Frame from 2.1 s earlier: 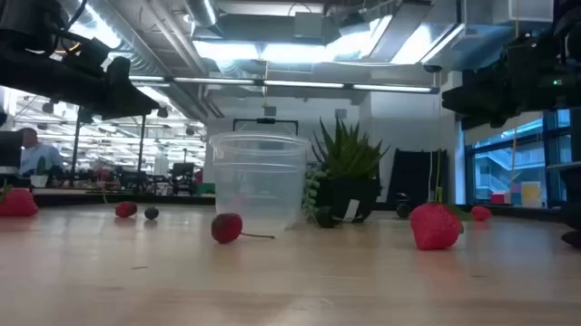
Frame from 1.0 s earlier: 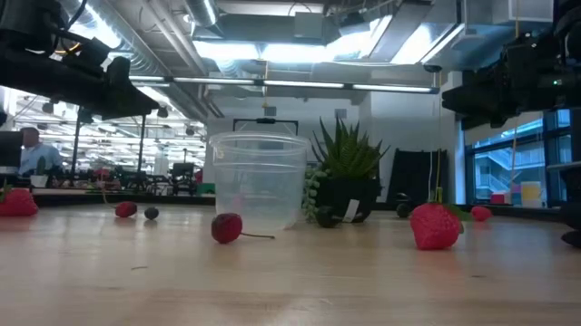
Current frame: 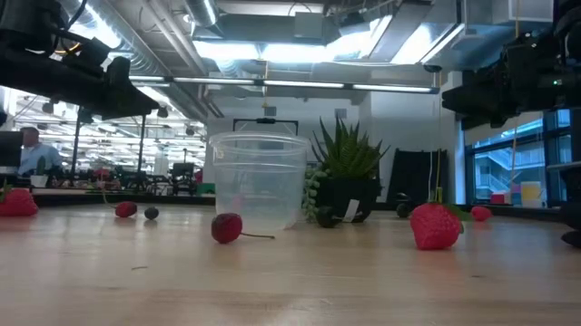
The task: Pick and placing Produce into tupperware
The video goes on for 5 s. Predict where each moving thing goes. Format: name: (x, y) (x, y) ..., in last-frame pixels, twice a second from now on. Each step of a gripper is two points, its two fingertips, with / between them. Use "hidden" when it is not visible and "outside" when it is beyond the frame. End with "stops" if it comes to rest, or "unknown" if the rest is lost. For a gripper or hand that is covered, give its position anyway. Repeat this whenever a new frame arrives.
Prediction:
robot's left gripper: (150, 112)/(157, 108) (150, 112)/(157, 108) (150, 112)/(157, 108) (152, 110)/(159, 105) (179, 76)/(181, 69) (220, 86)/(223, 80) (224, 98)/(227, 91) (227, 124)/(234, 110) (241, 152)/(247, 147) (246, 189)/(247, 192) (239, 208)/(240, 214)
robot's right gripper: (443, 97)/(442, 104) (443, 96)/(442, 104) (443, 96)/(442, 105) (443, 96)/(442, 105) (442, 97)/(443, 105) (444, 77)/(443, 90) (425, 94)/(426, 102) (406, 118)/(408, 123) (405, 129)/(406, 132) stops

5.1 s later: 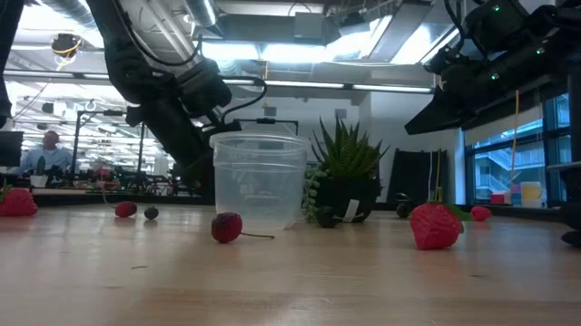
red strawberry: (239, 203) (248, 181) (258, 158) (265, 107) (265, 57) (257, 87) (250, 127) (251, 152) (256, 177) (261, 202) (262, 207)
robot's left gripper: (239, 209)/(240, 214) (238, 209)/(239, 213) (257, 194)/(260, 195) (281, 117)/(283, 114) (275, 60)/(273, 50) (266, 95)/(262, 87) (256, 155)/(252, 153) (255, 158)/(252, 155) (248, 146)/(242, 138) (194, 105)/(180, 94) (157, 192)/(143, 193)
robot's right gripper: (405, 129)/(407, 133) (405, 129)/(407, 133) (405, 130)/(407, 133) (406, 131)/(408, 135) (405, 130)/(408, 135) (405, 129)/(408, 135) (406, 131)/(410, 138) (407, 133)/(410, 139) (407, 133)/(411, 139) (408, 134)/(411, 140) (410, 139)/(414, 144)

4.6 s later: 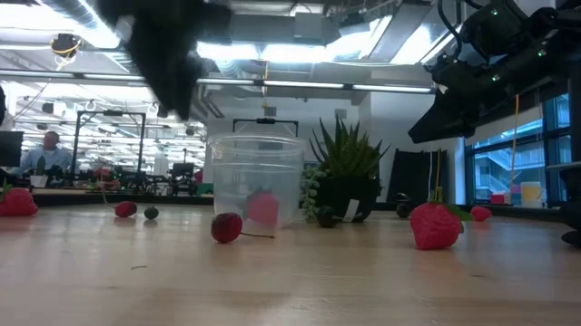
small dark berry: (152, 213) (152, 213) (152, 213) (152, 213) (152, 213) (152, 213) (152, 213) (156, 204) (208, 146) (261, 121) (256, 152)
robot's left gripper: (182, 126)/(168, 118) (165, 196)/(152, 196) (156, 210)/(146, 211) (157, 224)/(145, 227) (149, 225)/(138, 228) (146, 226)/(135, 228) (144, 226)/(139, 228) (149, 221)/(146, 221) (219, 139)/(218, 138) (260, 132)/(258, 131) (259, 157)/(255, 156)
robot's right gripper: (409, 135)/(412, 141) (412, 142)/(415, 147) (414, 147)/(418, 152) stops

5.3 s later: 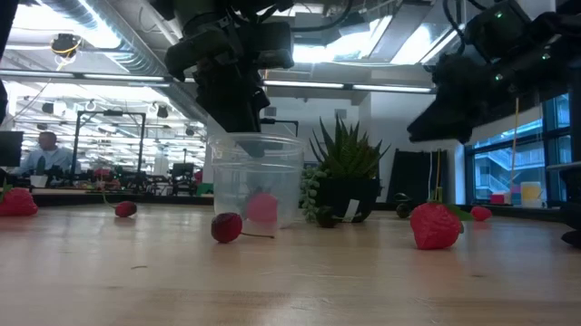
small dark berry: (256, 152) (249, 201) (248, 211) stops
black cherry: (327, 216) (327, 216) (327, 216) (327, 216) (327, 216) (327, 216) (327, 216) (327, 216) (319, 189) (306, 142) (293, 96)
robot's left gripper: (259, 157)/(256, 156) (270, 147)/(266, 144) (295, 26)/(291, 7) (239, 52)/(235, 36) (232, 59)/(228, 43) (230, 64)/(226, 48) (230, 64)/(226, 49) (230, 65)/(226, 49) (229, 66)/(225, 50) stops
robot's right gripper: (406, 129)/(408, 138) (398, 74)/(393, 92) (401, 9)/(391, 34) (390, 60)/(383, 79) (381, 132)/(377, 148) (359, 156)/(362, 172) (348, 181)/(353, 191) (336, 229)/(350, 226) (350, 235)/(354, 234) (346, 214)/(346, 214) (320, 100)/(320, 100)

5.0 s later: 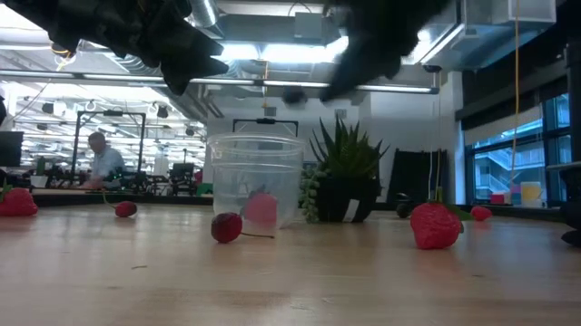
red strawberry: (262, 207) (262, 207) (262, 207) (262, 207) (259, 208) (250, 209) stops
black cherry: (293, 96) (265, 95) (262, 142) (262, 148) (268, 165) (280, 211) stops
red strawberry: (436, 225) (436, 225) (436, 225) (436, 225) (436, 225) (436, 225) (436, 225) (436, 225) (436, 225) (413, 200) (353, 138)
robot's right gripper: (320, 100)/(320, 100) (288, 97)/(288, 97) (286, 146)/(286, 146) (286, 146)/(286, 146) (278, 141)/(281, 143) (314, 89)/(312, 95) (456, 132)/(434, 134) (445, 182)/(423, 180) (448, 197)/(429, 195) (436, 199)/(434, 198) (405, 133)/(404, 133)

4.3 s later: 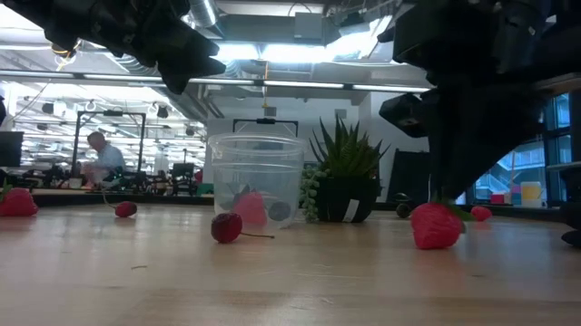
red strawberry: (437, 225) (377, 163) (317, 101) (277, 85) (267, 138) (261, 177) (262, 193) (261, 201) stops
robot's left gripper: (225, 70)/(220, 55) (225, 70)/(220, 55) (226, 67)/(221, 52) (226, 69)/(221, 54) (226, 70)/(221, 55) (225, 70)/(220, 55) (226, 70)/(220, 55) (227, 65)/(222, 49) (226, 45)/(218, 27) outside (275, 3)/outside
robot's right gripper: (444, 199)/(434, 198) (431, 188)/(430, 188) (324, 23)/(324, 23) (289, 74)/(289, 74) (273, 123)/(273, 123) (272, 151)/(272, 151) (272, 150)/(271, 151) (267, 82)/(267, 88) outside/(360, 9) (407, 40)/(404, 48) (421, 62)/(416, 68)

